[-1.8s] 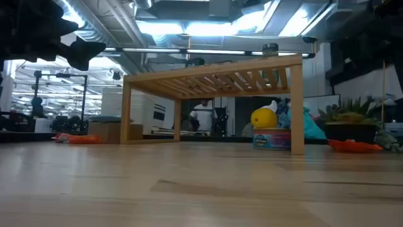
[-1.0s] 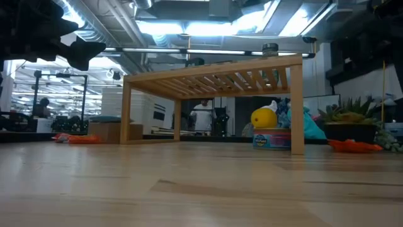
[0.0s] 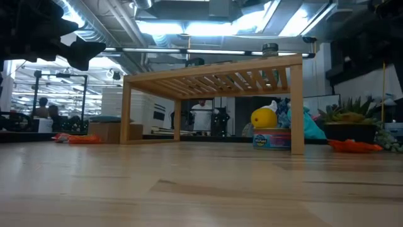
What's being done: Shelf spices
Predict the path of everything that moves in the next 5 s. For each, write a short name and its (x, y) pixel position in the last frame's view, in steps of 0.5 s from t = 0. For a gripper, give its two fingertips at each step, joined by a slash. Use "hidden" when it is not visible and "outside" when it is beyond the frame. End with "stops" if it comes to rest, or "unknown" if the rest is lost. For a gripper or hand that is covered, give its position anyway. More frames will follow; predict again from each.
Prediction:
robot's left gripper: (105, 48)/(78, 31) (105, 49)/(78, 31) (105, 48)/(79, 31) (105, 48)/(79, 31) (105, 48)/(79, 30) (112, 43)/(108, 25) (112, 50)/(113, 37) (114, 70)/(115, 57) (113, 75)/(115, 63) stops
robot's right gripper: (362, 30)/(336, 44) (321, 44)/(316, 54) (314, 36)/(313, 43) (312, 14)/(307, 22) (314, 12)/(307, 21) (308, 20)/(306, 29) (297, 41)/(301, 45) (269, 57)/(276, 58) (274, 56)/(282, 54) (272, 50)/(280, 49) (264, 52)/(271, 56)

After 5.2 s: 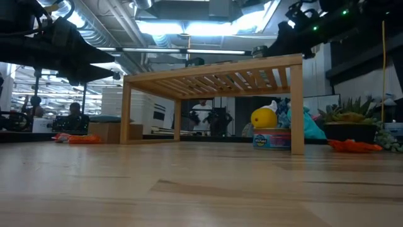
green-capped spice jar: (262, 66) (261, 66) (257, 67) (255, 69) stops
robot's right gripper: (262, 57)/(269, 60) (262, 64)/(268, 66) (262, 68)/(269, 70) (264, 71)/(270, 72) (264, 71)/(270, 73) (266, 72)/(273, 73) (266, 72)/(272, 73) (263, 68)/(270, 69) (262, 65)/(267, 66) (260, 62)/(270, 64) (261, 62)/(269, 71)

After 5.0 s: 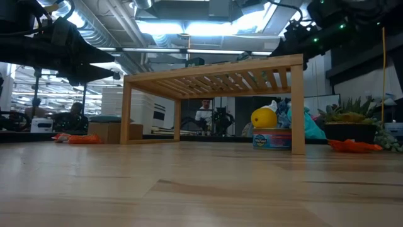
green-capped spice jar: (254, 70) (254, 70) (254, 70) (256, 70) (264, 66) (285, 50) (299, 26) (308, 8) (300, 16) (284, 36) (271, 62)
robot's right gripper: (261, 62)/(269, 71) (253, 67)/(260, 76) (252, 70)/(259, 78) (254, 74)/(258, 79) (263, 69)/(266, 74) (285, 47)/(288, 54) (298, 25)/(299, 35) outside/(310, 15) (311, 18)/(306, 37) (288, 56)/(292, 72) (265, 74)/(281, 83)

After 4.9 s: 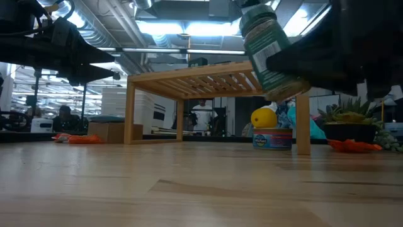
green-capped spice jar: (273, 54) (264, 98) (277, 113) (277, 113) (277, 113) (266, 113) (261, 113) (257, 113) (252, 113) (247, 113) (241, 113)
robot's right gripper: (268, 66)/(283, 77) (263, 115)/(278, 118) (263, 142)/(279, 144) (277, 129)/(297, 131) (293, 127)/(307, 130) (280, 133)/(293, 138) (287, 123)/(301, 128) (268, 130)/(284, 130) (257, 139)/(273, 135) (245, 140)/(262, 141) (281, 92)/(297, 91)

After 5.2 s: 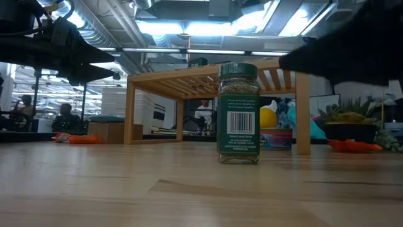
green-capped spice jar: (239, 113) (239, 113) (239, 113) (238, 113) (234, 114) (226, 114) (220, 114) stops
robot's left gripper: (113, 75)/(115, 63) (114, 78)/(109, 60) (96, 103)/(79, 83) (81, 87)/(78, 85) (78, 112)/(78, 112) (85, 126)/(85, 126) (86, 125)/(86, 125) (86, 125)/(86, 125) (81, 114)/(80, 114) (107, 126)/(107, 126) (145, 130)/(145, 130)
robot's right gripper: (281, 63)/(296, 66) (280, 30)/(296, 42) (279, 30)/(295, 43) (265, 46)/(280, 53) (246, 63)/(264, 68) (225, 66)/(242, 79) (211, 34)/(228, 60) outside/(226, 4) outside/(280, 0) (267, 59)/(267, 59) (244, 115)/(245, 115)

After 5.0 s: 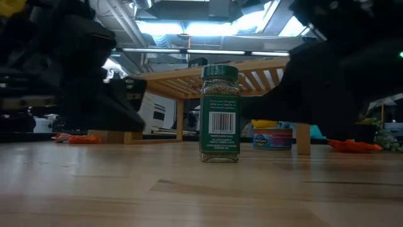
green-capped spice jar: (220, 114) (218, 114) (215, 114) (212, 114) (212, 114) (212, 114) (212, 114) (212, 114) (213, 113) (212, 113) (205, 113)
robot's left gripper: (145, 130)/(145, 130) (181, 117)/(180, 117) (182, 109)/(182, 109) (188, 106)/(188, 106) (194, 106)/(194, 106) (184, 130)/(184, 130) (176, 129)/(176, 129) (186, 117)/(186, 117) (198, 108)/(198, 108) (194, 124)/(194, 124) (195, 134)/(195, 134)
robot's right gripper: (244, 115)/(245, 115) (243, 127)/(243, 127) (238, 129)/(238, 129) (233, 130)/(233, 130) (215, 148)/(215, 148) (190, 121)/(190, 121) (227, 113)/(227, 113) (241, 123)/(241, 123) (229, 128)/(229, 128) (223, 130)/(223, 130) (207, 119)/(207, 119)

